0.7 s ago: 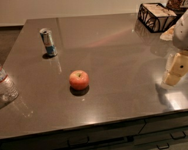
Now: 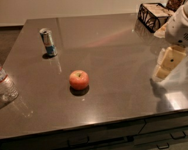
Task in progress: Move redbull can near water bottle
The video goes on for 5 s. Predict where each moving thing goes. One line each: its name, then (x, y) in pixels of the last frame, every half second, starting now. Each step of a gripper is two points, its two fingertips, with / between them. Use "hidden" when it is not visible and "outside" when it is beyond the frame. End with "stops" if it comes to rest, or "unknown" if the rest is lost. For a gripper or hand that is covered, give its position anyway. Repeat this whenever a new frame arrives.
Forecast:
blue and silver Red Bull can: (48, 42) (48, 42) (48, 42) (48, 42) (48, 42) (48, 42) (48, 42) (48, 42) (49, 42) (48, 43) (43, 49)
robot gripper: (156, 80)/(155, 35) (130, 66)/(134, 28) (104, 52)/(113, 21) (81, 49)/(93, 20) (63, 47)/(76, 21) (52, 47)/(65, 23) (43, 48)/(56, 25) (40, 44)/(48, 31) (42, 40)/(45, 34) (42, 40)/(44, 34) (36, 46)/(39, 39)

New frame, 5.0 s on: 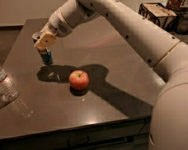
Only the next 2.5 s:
blue and silver Red Bull can: (43, 49) (34, 59) (27, 66) (25, 70) (25, 73) (25, 74)
robot gripper: (36, 46)/(39, 39) (27, 59)/(30, 50) (19, 67)/(23, 57) (17, 71)/(21, 61) (16, 73)/(20, 63) (16, 74)/(20, 63)

